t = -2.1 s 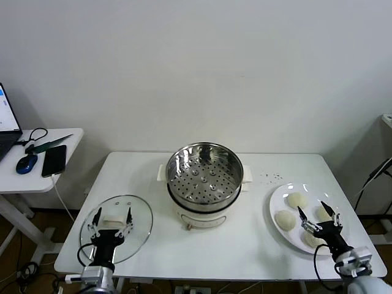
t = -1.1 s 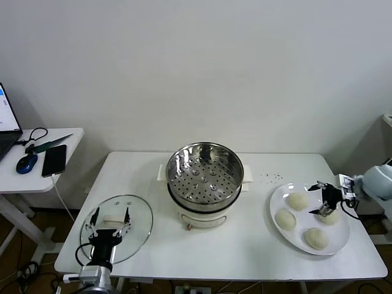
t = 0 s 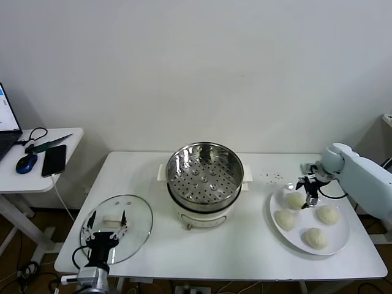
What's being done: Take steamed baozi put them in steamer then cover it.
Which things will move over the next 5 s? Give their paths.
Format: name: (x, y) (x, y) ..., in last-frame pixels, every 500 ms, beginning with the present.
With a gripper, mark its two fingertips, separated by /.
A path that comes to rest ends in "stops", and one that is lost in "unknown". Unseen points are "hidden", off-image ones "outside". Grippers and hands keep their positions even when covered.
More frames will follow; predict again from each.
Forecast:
white baozi: (296, 201) (296, 199) (291, 190) (263, 153) (239, 145) (217, 156) (204, 163) stops
robot's left gripper: (96, 213)/(124, 213) (95, 214)/(123, 213) (94, 215)/(122, 215) (97, 217)/(125, 217) (97, 221)/(125, 221) (97, 220)/(125, 220) (97, 221)/(125, 221) (93, 222)/(122, 221) (94, 220)/(123, 220) (97, 217)/(126, 217) (95, 221)/(124, 221)
robot's right gripper: (294, 190)/(300, 209) (294, 195)/(299, 210) (289, 182)/(295, 196) (257, 139)/(269, 152) (210, 138)/(227, 144) (196, 158)/(213, 159) (193, 165)/(212, 167) (195, 158)/(217, 161) (228, 140)/(247, 154) (279, 172)/(288, 194) (287, 205)/(292, 227)

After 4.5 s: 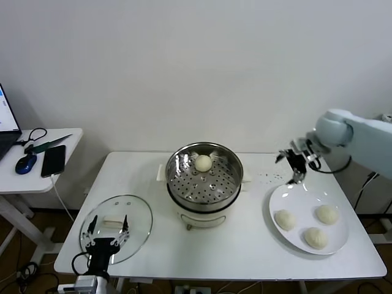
white baozi: (285, 220) (285, 220) (285, 220) (286, 213) (279, 187) (255, 160) (221, 167) (187, 173) (186, 178) stops
robot's left gripper: (97, 217)/(126, 217) (95, 221)/(124, 221) (95, 223)/(124, 223) (96, 224)/(124, 224) (97, 224)/(126, 224) (103, 221)/(132, 222) stops
robot's right gripper: (279, 172)/(288, 194) (287, 205)/(292, 227) (282, 211)/(287, 232) (283, 212)/(287, 228) (279, 176)/(284, 192) (243, 142)/(247, 158) (200, 152)/(204, 167) (184, 170)/(188, 185) (183, 170)/(187, 189) (210, 156)/(216, 176) (270, 175)/(278, 197)

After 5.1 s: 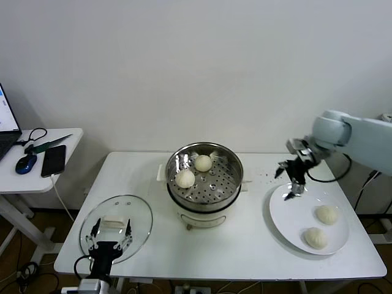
white baozi: (316, 238) (316, 238) (316, 238) (316, 236) (308, 216) (278, 160) (227, 157) (208, 182) (208, 194) stops
robot's right gripper: (278, 183)/(287, 205) (305, 215)/(315, 238) (310, 226)/(320, 249) (310, 230)/(318, 249) (303, 209)/(314, 226) (266, 157)/(283, 168) (216, 159)/(236, 163) (198, 185)/(218, 186) (197, 196)/(219, 197) (199, 185)/(224, 186) (237, 148)/(257, 162)

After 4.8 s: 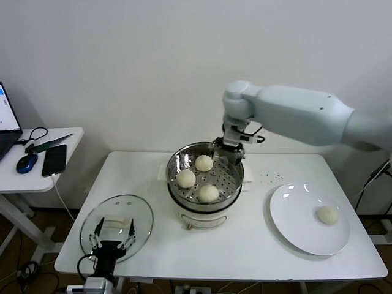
white baozi: (328, 215) (328, 215) (328, 215) (328, 215) (326, 210) (323, 203) (290, 190) (256, 177) (222, 164) (223, 174) (223, 175)
robot's left gripper: (104, 221)/(132, 222) (105, 217)/(134, 219) (103, 221)/(131, 222) (100, 223)/(129, 224) (100, 223)/(128, 224) (101, 223)/(129, 224) (108, 219)/(137, 221) (110, 216)/(139, 218) stops
robot's right gripper: (214, 159)/(237, 167) (278, 157)/(292, 177) (316, 190)/(324, 211) (326, 204)/(333, 224) (323, 207)/(330, 226) (319, 197)/(325, 214) (281, 151)/(286, 167) (236, 144)/(240, 160) (220, 159)/(225, 174) (220, 170)/(225, 185) (221, 167)/(226, 185)

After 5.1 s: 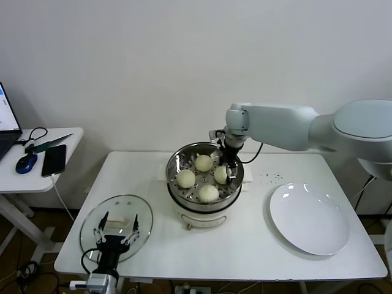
glass lid with white handle: (116, 229) (116, 229) (116, 229) (116, 229) (116, 229) (116, 229) (116, 229) (115, 228) (108, 223) (100, 217) (100, 209)
robot's left gripper: (108, 214)/(136, 217) (108, 214)/(136, 216) (105, 214)/(134, 216) (100, 213)/(129, 217) (102, 210)/(121, 225) (109, 211)/(113, 228) (114, 208)/(116, 224) (114, 199)/(116, 214) (117, 202)/(118, 210) (113, 202)/(113, 204) (95, 186)/(96, 188)
robot's right gripper: (221, 166)/(226, 185) (219, 154)/(224, 174) (221, 139)/(218, 161) (244, 139)/(230, 156) (282, 164)/(262, 174) (298, 183)/(277, 190) (302, 185)/(282, 192) (298, 184)/(278, 191) (296, 184)/(275, 191) stops

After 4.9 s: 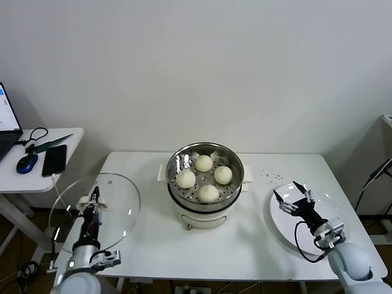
glass lid with white handle: (94, 213) (121, 193) (148, 179) (174, 176) (200, 172) (205, 172) stops
robot's left gripper: (98, 191)/(99, 193) (106, 167)/(107, 168) (150, 151)/(151, 153) (192, 146)/(192, 148) (204, 147)/(204, 149) (206, 148)/(206, 150) (205, 150)/(205, 151) (205, 150)/(205, 155) (200, 146)/(201, 162) (179, 148)/(187, 167) (136, 163)/(157, 177)
robot's right gripper: (294, 182)/(274, 191) (290, 180)/(270, 189) (293, 182)/(273, 190) (300, 183)/(280, 191) (302, 184)/(282, 192) (302, 185)/(282, 192) (301, 185)/(281, 193) (301, 186)/(281, 194) (299, 186)/(280, 194) (301, 185)/(281, 193) (304, 186)/(283, 194)

